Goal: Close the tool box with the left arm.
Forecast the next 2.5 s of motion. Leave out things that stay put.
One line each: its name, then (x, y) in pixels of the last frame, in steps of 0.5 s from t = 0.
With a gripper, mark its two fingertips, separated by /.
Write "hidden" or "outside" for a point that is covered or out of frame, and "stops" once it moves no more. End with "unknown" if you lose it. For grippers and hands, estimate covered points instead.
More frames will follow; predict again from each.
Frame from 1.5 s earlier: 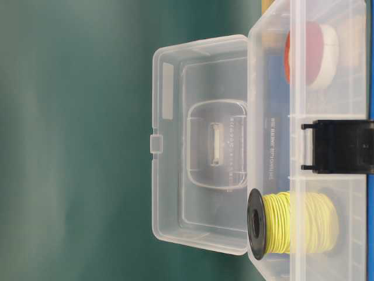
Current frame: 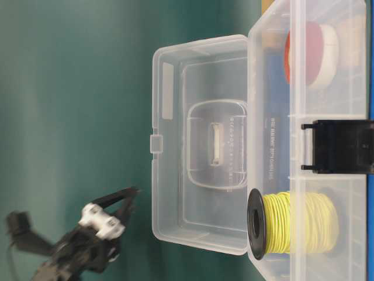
translucent plastic toolbox lid: (200, 145) (194, 145) (187, 145) (198, 144) (234, 141) (248, 140)
black robot gripper: (138, 190)/(136, 195) (132, 187)/(131, 192) (126, 184)/(127, 189) (128, 199)/(131, 205) (142, 239)/(146, 247) outside

